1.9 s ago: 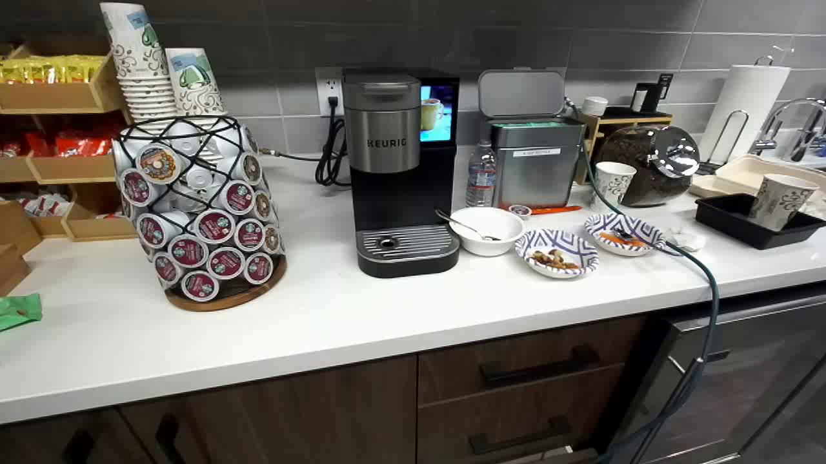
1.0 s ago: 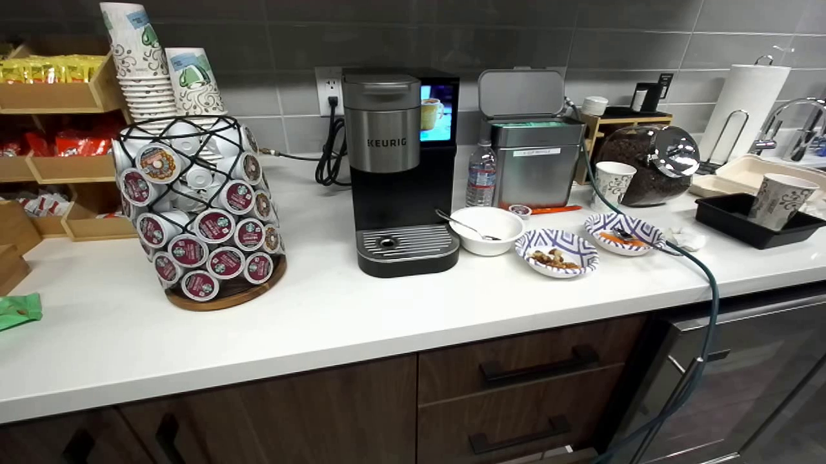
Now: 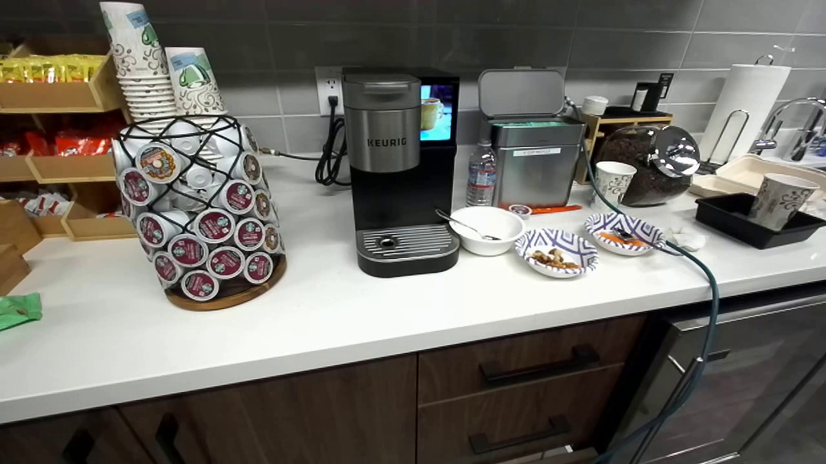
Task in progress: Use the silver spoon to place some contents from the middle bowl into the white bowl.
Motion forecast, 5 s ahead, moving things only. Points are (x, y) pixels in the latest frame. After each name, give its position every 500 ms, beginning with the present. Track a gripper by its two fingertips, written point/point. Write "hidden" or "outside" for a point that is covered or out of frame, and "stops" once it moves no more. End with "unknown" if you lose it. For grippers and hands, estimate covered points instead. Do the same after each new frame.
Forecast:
gripper: outside (783, 221)/(773, 183) (771, 228)/(758, 190) (749, 228)/(736, 179) (700, 233)/(690, 186) (687, 253)/(675, 214) (665, 269)/(652, 233) (652, 259)/(644, 231) (646, 246)/(645, 242) (660, 253)/(655, 240) (713, 254)/(690, 225)

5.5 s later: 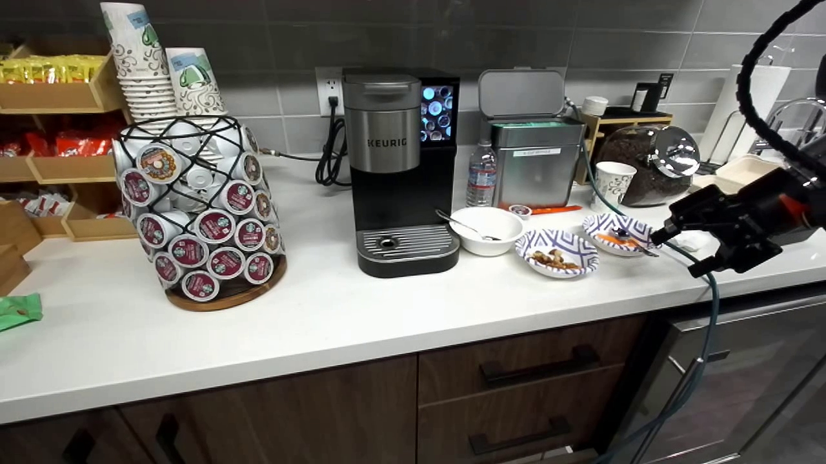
gripper: (688, 271)/(653, 242) (678, 268)/(651, 230) (684, 257)/(658, 217) (685, 263)/(661, 219) (694, 264)/(673, 217) (665, 252)/(655, 206) (653, 263)/(643, 218) (639, 265)/(630, 229) (627, 252)/(625, 243) (621, 240)/(620, 238) (638, 241)/(638, 240)

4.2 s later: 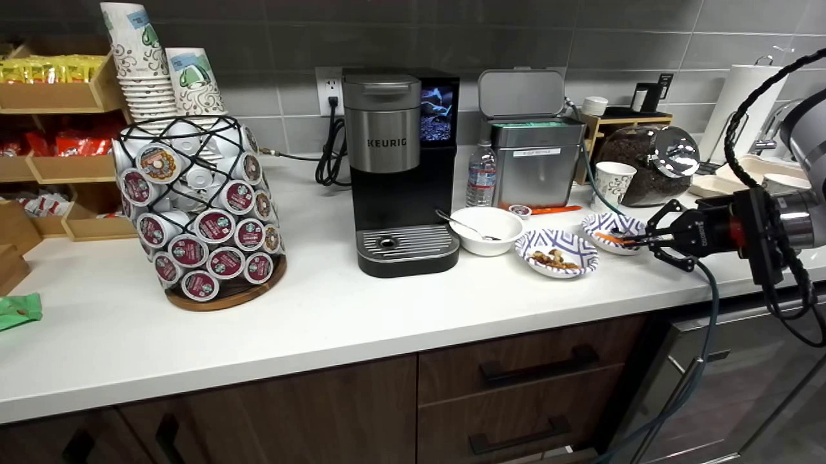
silver spoon: (635, 240) (639, 241) (643, 242) (661, 239) (669, 229) (657, 214) (645, 198) (620, 204) (586, 223) (577, 238) (597, 247)
gripper: (623, 244)/(623, 241) (623, 238)/(623, 236) (654, 252)/(653, 251) (714, 263)/(714, 261) (726, 239)/(726, 238) (722, 204)/(722, 202) (728, 170)/(728, 167) (687, 189)/(686, 186) (621, 230)/(620, 229) (608, 236)/(607, 235) (636, 248)/(634, 247)

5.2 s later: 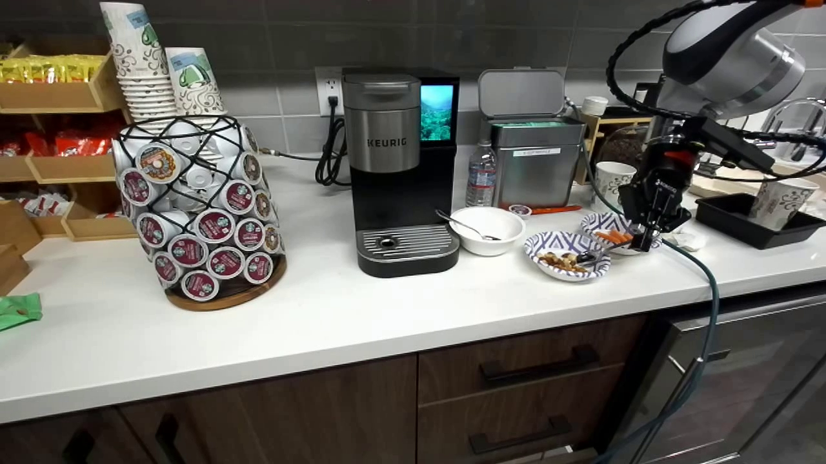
silver spoon: (605, 251) (593, 252) (586, 252) (583, 250) (573, 254) (561, 258) (553, 260) (556, 248) (560, 237) (560, 218) (550, 198)
patterned paper bowl with nuts: (568, 255) (567, 256) (563, 256) (562, 256) (556, 259) (550, 262) stops
spoonful of mixed nuts: (560, 260) (556, 261) (551, 261) (549, 260) (542, 262) (534, 265) (528, 264) (533, 251) (537, 239) (537, 220) (528, 200)
gripper: (639, 250)/(638, 249) (628, 247)/(627, 246) (621, 247)/(619, 245) (616, 244)/(614, 243) (608, 250)/(607, 248) (592, 257)/(591, 255) (588, 262)/(587, 261) (594, 253)/(594, 251) (606, 244)/(606, 242) (607, 226)/(607, 224) (600, 204)/(599, 202)

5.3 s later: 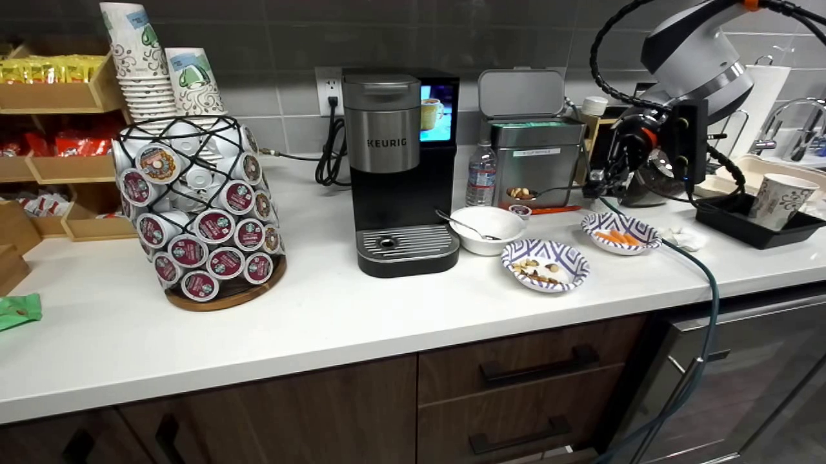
silver spoon: (543, 191) (524, 190) (509, 201) (521, 202) (538, 202) (574, 201) (618, 198) (634, 209) (631, 220) (623, 218) (622, 226)
spoonful of mixed nuts: (521, 193) (505, 193) (491, 203) (487, 218) (484, 233) stops
gripper: (589, 195)/(589, 193) (564, 187)/(564, 185) (540, 208)/(539, 207) (537, 202)/(536, 202) (566, 214)/(565, 214) (637, 206)/(635, 205) (663, 198)/(662, 196) (683, 204)/(682, 203) (673, 220)/(672, 219) (662, 219)/(661, 218) (655, 228)/(654, 227)

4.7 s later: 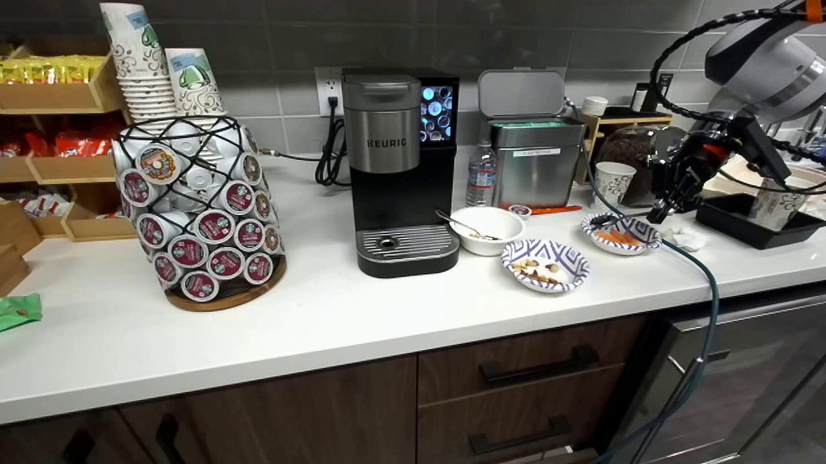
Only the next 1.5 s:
silver spoon: (618, 218) (625, 232) (628, 236) (630, 238)
gripper: (654, 222)/(653, 221) (661, 234)/(655, 229) (682, 231)/(660, 211) (699, 201)/(675, 174)

